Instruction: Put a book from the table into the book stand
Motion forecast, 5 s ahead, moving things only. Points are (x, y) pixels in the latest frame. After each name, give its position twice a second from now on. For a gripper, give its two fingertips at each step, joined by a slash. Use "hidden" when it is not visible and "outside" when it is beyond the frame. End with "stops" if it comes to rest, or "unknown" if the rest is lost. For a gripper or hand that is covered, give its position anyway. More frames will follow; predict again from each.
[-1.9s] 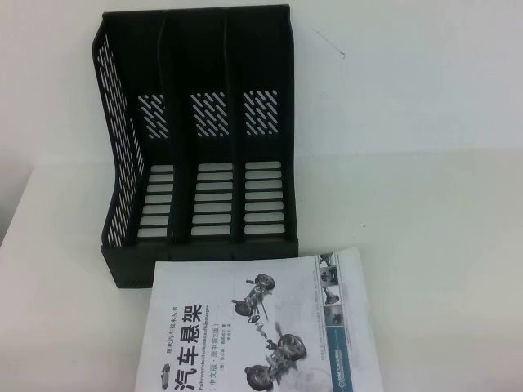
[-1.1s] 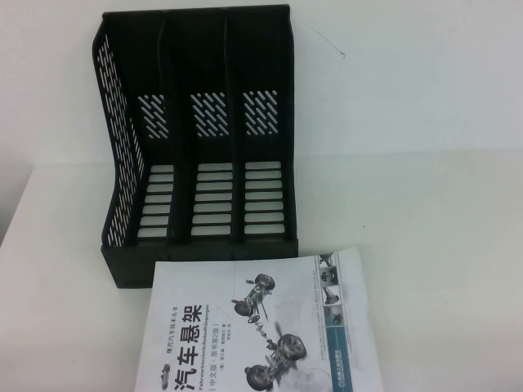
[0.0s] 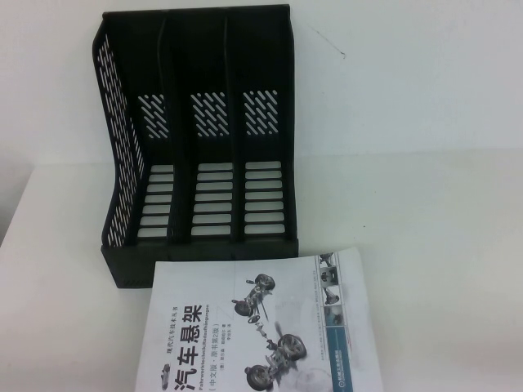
white book with car suspension cover: (257, 339) (257, 339) (257, 339) (257, 339) (257, 339) (257, 339) (257, 339) (257, 339) (255, 338) (238, 340) (220, 341)
robot's left gripper: outside outside outside outside outside (14, 319)/(14, 319) (55, 366)/(55, 366) (102, 332)/(102, 332) (80, 302)/(80, 302) (73, 284)/(73, 284) (62, 275)/(62, 275)
robot's right gripper: outside outside outside outside outside outside (474, 329)/(474, 329) (384, 336)/(384, 336) (374, 338)/(374, 338) (369, 344)/(369, 344) (336, 319)/(336, 319)

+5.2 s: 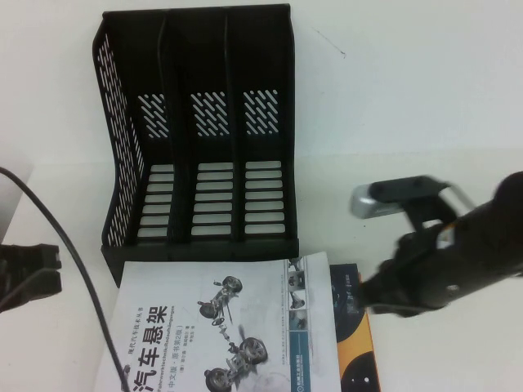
white book with car suspension cover: (219, 341) (219, 341) (219, 341) (214, 341) (192, 327) (115, 227) (65, 83) (66, 89) (95, 102) (130, 62) (96, 53)
robot's left gripper: (56, 283)/(56, 283) (87, 292)/(87, 292) (111, 328)/(127, 308) (141, 334)/(145, 323) (121, 306)/(125, 300) (48, 168)/(55, 164) outside outside (33, 33)/(40, 27) outside outside
robot's right gripper: (376, 304)/(376, 304) (518, 283)/(518, 283) outside outside outside outside outside outside outside outside outside

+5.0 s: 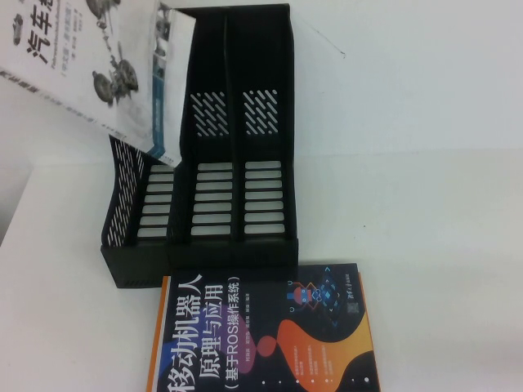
white book with car suspension cover: (93, 52) (138, 12) (120, 47) (132, 83) (155, 115) (179, 140) (204, 136) (213, 132) stops
robot's left gripper: outside outside outside outside (123, 41)/(133, 38) (131, 63)/(156, 55) outside outside outside (2, 263)/(3, 263) outside

